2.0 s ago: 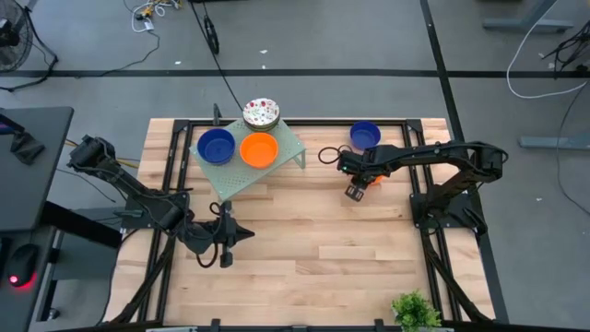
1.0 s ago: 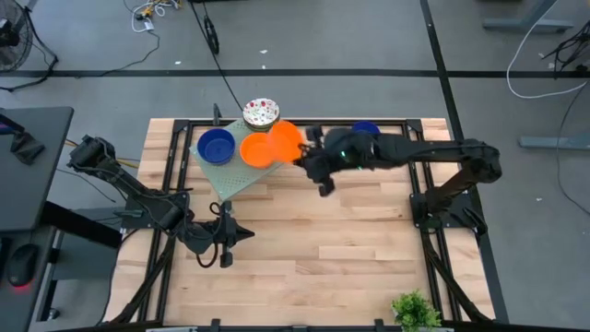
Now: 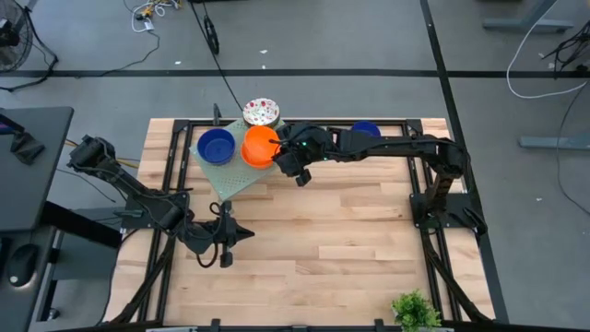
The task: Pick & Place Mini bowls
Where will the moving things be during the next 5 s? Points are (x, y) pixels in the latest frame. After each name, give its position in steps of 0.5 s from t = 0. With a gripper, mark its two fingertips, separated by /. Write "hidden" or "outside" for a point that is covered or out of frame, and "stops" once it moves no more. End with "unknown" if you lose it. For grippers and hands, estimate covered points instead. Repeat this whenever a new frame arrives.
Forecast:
blue mini bowl: (365, 136) (365, 136) (365, 136) (365, 136) (365, 136) (365, 136) (363, 136) hidden hidden (308, 237) (295, 248)
robot's left gripper: (254, 234)/(254, 235) (254, 234)/(254, 235) (254, 234)/(254, 235) (254, 234)/(254, 235) (254, 233)/(254, 234) (254, 233)/(254, 234) (254, 233)/(254, 234) (254, 233)/(254, 234) (259, 236)/(259, 237) (277, 242)/(276, 245) (289, 244)/(285, 259)
robot's right gripper: (273, 160)/(273, 158) (273, 161)/(271, 154) (311, 166)/(308, 156) (343, 148)/(345, 142) (350, 143)/(356, 136) (349, 147)/(355, 140) (350, 153)/(353, 149) (349, 162)/(349, 161) (344, 221)/(344, 221) (316, 248)/(316, 248) (313, 256)/(313, 256)

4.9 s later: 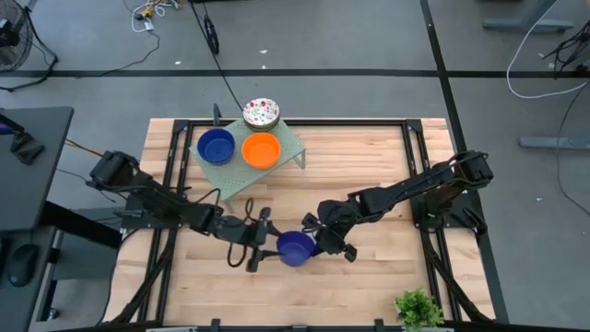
blue mini bowl: (295, 248) (295, 248) (294, 249) (293, 248) (284, 242) (257, 213) (215, 155) (207, 138) (214, 140) stops
robot's left gripper: (288, 239)/(285, 254) (287, 252)/(283, 263) (287, 247)/(284, 258) (282, 258)/(282, 259) (280, 265)/(280, 265) (258, 240)/(258, 240) (223, 172)/(223, 173) (218, 148)/(218, 148) (224, 149)/(224, 149) (226, 148)/(228, 151) (216, 143)/(224, 152)
robot's right gripper: (313, 256)/(312, 255) (313, 255)/(313, 255) (313, 255)/(313, 255) (311, 255)/(310, 254) (310, 259)/(303, 252) (327, 261)/(321, 255) (320, 253)/(315, 247) stops

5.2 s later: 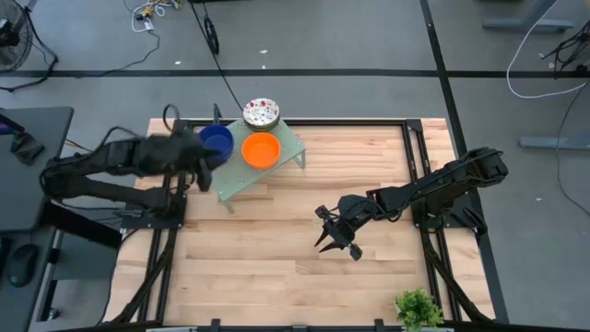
robot's left gripper: (221, 151)/(226, 159) (230, 205)/(230, 205) (209, 195)/(209, 195) (224, 209)/(224, 209) stops
robot's right gripper: (320, 252)/(315, 247) (319, 252)/(315, 247) (318, 251)/(314, 246) (314, 244)/(311, 239) (314, 241)/(310, 236) (340, 208)/(340, 208) (370, 189)/(370, 189) (364, 190)/(364, 190) (364, 207)/(364, 205) (366, 204)/(366, 202) (370, 194)/(369, 192)

